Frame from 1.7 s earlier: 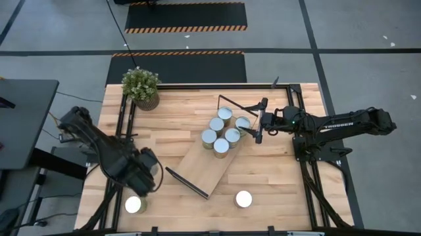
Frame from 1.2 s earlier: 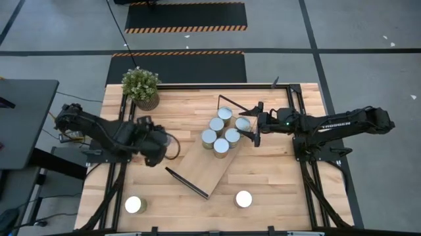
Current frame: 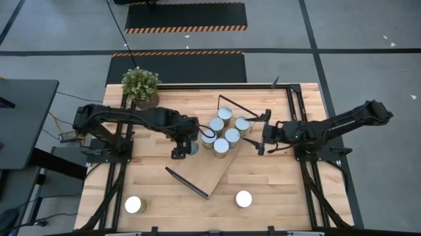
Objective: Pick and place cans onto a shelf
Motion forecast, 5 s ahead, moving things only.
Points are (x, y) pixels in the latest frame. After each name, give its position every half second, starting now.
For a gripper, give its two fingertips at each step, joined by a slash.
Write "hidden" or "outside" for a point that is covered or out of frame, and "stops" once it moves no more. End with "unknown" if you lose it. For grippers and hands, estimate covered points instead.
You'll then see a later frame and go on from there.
metal can with silver lid: (191, 148) (195, 152) (198, 155) stops
robot's left gripper: (188, 135)/(187, 150) (194, 140)/(194, 155) (195, 143)/(194, 158) (195, 140)/(195, 156) (196, 139)/(194, 154) (197, 141)/(194, 156) (200, 139)/(197, 155) stops
robot's right gripper: (241, 138)/(244, 120) (243, 129)/(248, 111) (242, 132)/(245, 113) (241, 134)/(243, 115) stops

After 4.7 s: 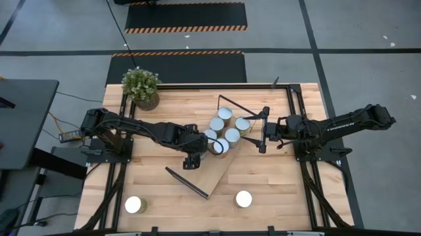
robot's left gripper: (199, 141)/(199, 157) (198, 141)/(198, 157) (198, 142)/(198, 159) (196, 146)/(196, 164) (195, 142)/(196, 161) (194, 138)/(194, 157) (194, 135)/(194, 153) (192, 135)/(194, 153) (187, 141)/(184, 159) (192, 128)/(191, 149) (192, 129)/(191, 148)
robot's right gripper: (241, 137)/(243, 119) (241, 137)/(243, 119) (241, 137)/(243, 119) (241, 139)/(243, 120) (241, 141)/(242, 122) (242, 140)/(242, 122) (242, 140)/(242, 122) (241, 143)/(241, 125) (236, 152)/(236, 133) (237, 153)/(239, 134) (241, 164)/(241, 145)

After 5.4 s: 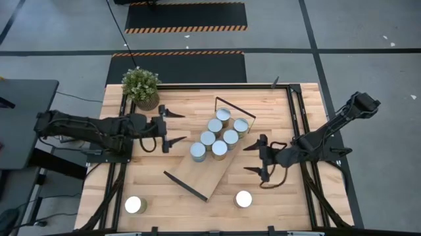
tan can with silver lid: (243, 199) (243, 199) (243, 199) (243, 199) (243, 199) (243, 199) (243, 199) (241, 198) (238, 197) (235, 196) (233, 194)
robot's left gripper: (185, 117)/(187, 137) (175, 106)/(181, 126) (169, 105)/(173, 125) (169, 101)/(172, 121) (158, 98)/(163, 117) (148, 97)/(155, 116) (142, 98)/(149, 117) (135, 94)/(146, 110) stops
robot's right gripper: (244, 168)/(244, 150) (240, 172)/(243, 155) (232, 186)/(236, 168) (230, 187)/(237, 170) (242, 185)/(248, 168) (253, 193)/(260, 177) (268, 203)/(276, 187) (257, 203)/(264, 188) (246, 200)/(252, 184) (244, 201)/(247, 184) (236, 201)/(240, 184)

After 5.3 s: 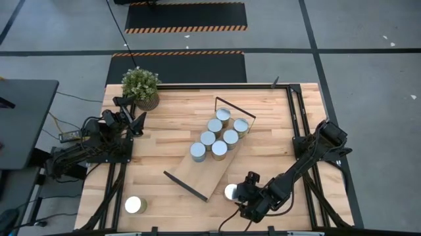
tan can with silver lid: (232, 193) (232, 192) (230, 189) (222, 181) (216, 174) (214, 172) (213, 170) (213, 170) (212, 168) stops
robot's left gripper: (137, 95)/(146, 112) (137, 95)/(146, 112) (137, 95)/(146, 111) (138, 95)/(146, 111) (145, 102)/(148, 119) (151, 107)/(151, 124) (150, 107)/(151, 124) (149, 112)/(150, 132) stops
robot's right gripper: (236, 203)/(240, 186) (228, 199)/(232, 183) (228, 199)/(231, 185) (216, 183)/(218, 168) (213, 182)/(214, 167) (211, 179)/(213, 164) (210, 179)/(212, 163) (208, 177)/(211, 160) (205, 177)/(209, 160) (204, 172)/(206, 155) (200, 170)/(203, 151)

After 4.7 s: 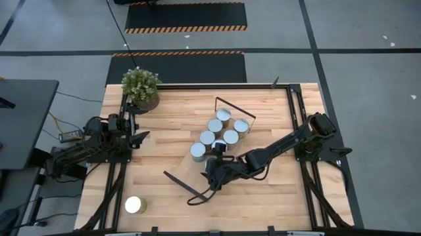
robot's left gripper: (148, 111)/(149, 131) (149, 110)/(150, 129) (148, 109)/(149, 129) (149, 109)/(151, 128) (159, 113)/(159, 128) (166, 113)/(166, 129) (164, 126)/(166, 140) (163, 148)/(166, 163) (145, 171)/(150, 189) (119, 193)/(128, 209) (115, 204)/(124, 221)
robot's right gripper: (201, 172)/(204, 154) (209, 178)/(209, 160) (215, 174)/(217, 158) (211, 178)/(213, 160) (242, 176)/(246, 160) (257, 168)/(261, 153) (254, 154)/(259, 139) (250, 161)/(252, 144) stops

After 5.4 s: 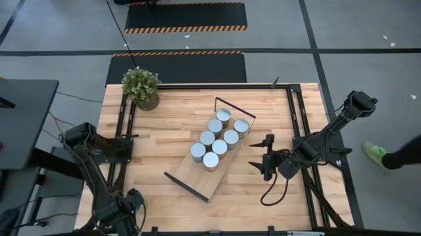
green can with silver lid: (136, 205) hidden hidden hidden hidden hidden (172, 159) (174, 160) (178, 163) (183, 165) (185, 165)
robot's left gripper: (117, 204)/(125, 222) (127, 199)/(134, 216) (131, 196)/(138, 213) (133, 195)/(140, 209) (135, 168)/(141, 182) (149, 145)/(149, 161) (167, 142)/(166, 158) (171, 152)/(173, 167) (175, 158)/(183, 171) (182, 159)/(191, 171) (184, 160)/(191, 173)
robot's right gripper: (248, 162)/(249, 146) (248, 164)/(248, 148) (249, 163)/(248, 147) (249, 163)/(248, 147) (248, 165)/(248, 148) (247, 168)/(247, 152) (243, 175)/(243, 159) stops

